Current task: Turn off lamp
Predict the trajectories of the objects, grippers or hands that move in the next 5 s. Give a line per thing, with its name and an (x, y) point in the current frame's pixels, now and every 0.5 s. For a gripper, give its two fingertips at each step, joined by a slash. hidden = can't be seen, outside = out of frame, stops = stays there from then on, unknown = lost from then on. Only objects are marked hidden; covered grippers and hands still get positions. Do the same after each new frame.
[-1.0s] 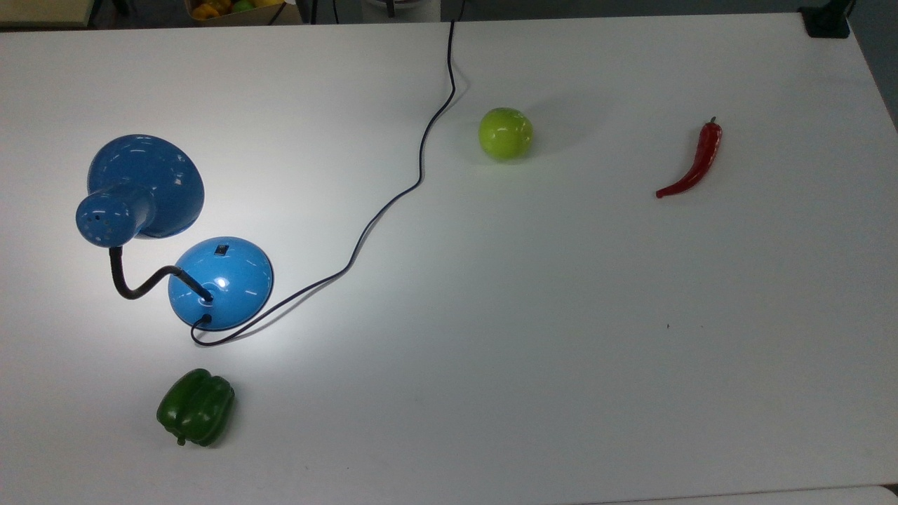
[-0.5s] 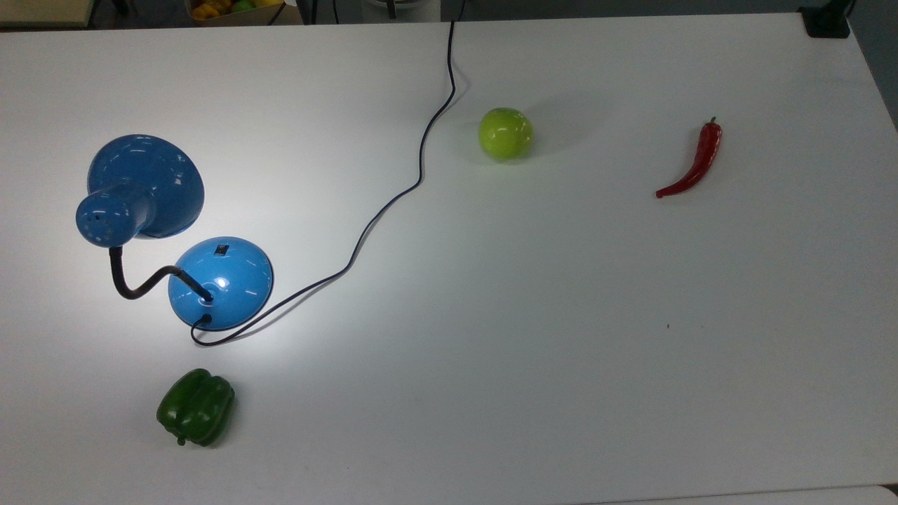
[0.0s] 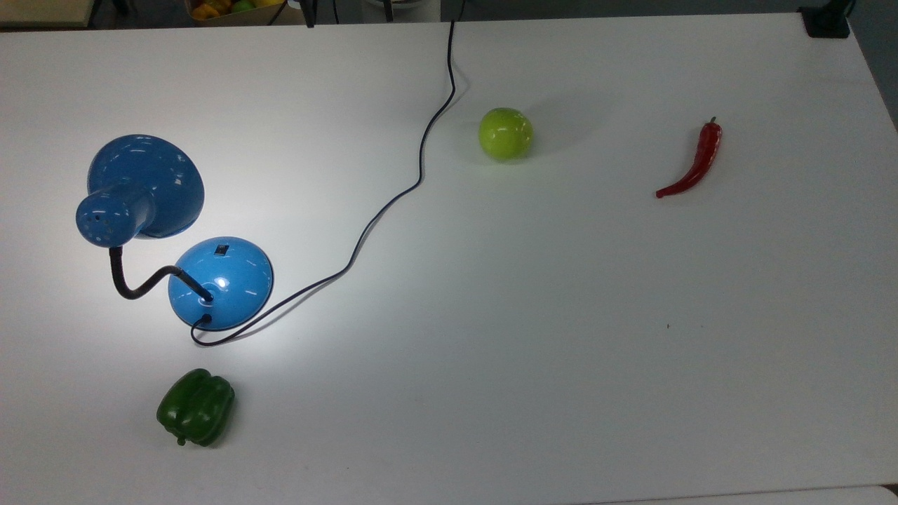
gripper: (311, 22)/(384, 17) (342, 32)/(355, 32) (350, 35)/(351, 35) (352, 36)/(352, 36) (326, 48)/(326, 48) (282, 78)/(283, 78) (263, 125)/(263, 125) (249, 172)/(250, 172) (235, 202)/(235, 203) (213, 223)/(213, 223) (208, 236)/(209, 236)

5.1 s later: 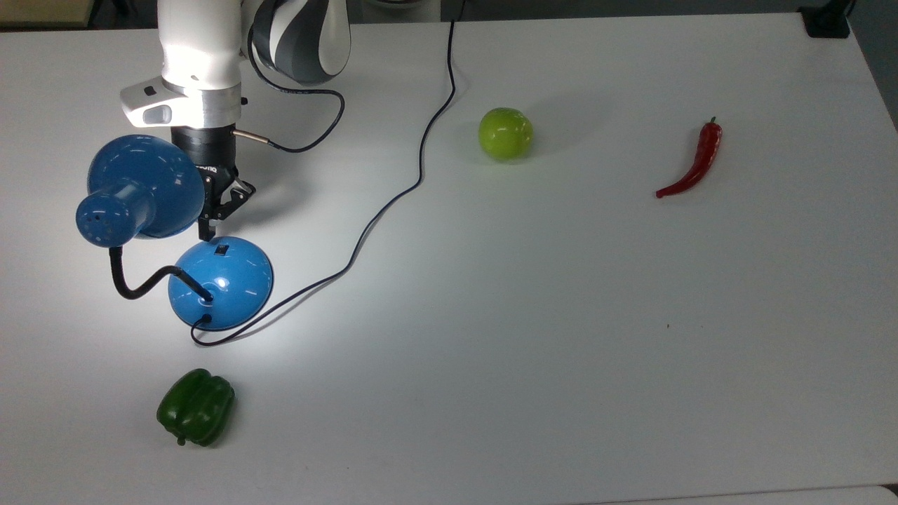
gripper: (209, 237)/(209, 237) (215, 242)/(216, 242) (219, 246)/(219, 246) (222, 246)/(222, 246) (224, 244)/(224, 244) (226, 241)/(226, 241) (250, 211)/(250, 212) (259, 113)/(281, 113) outside outside outside

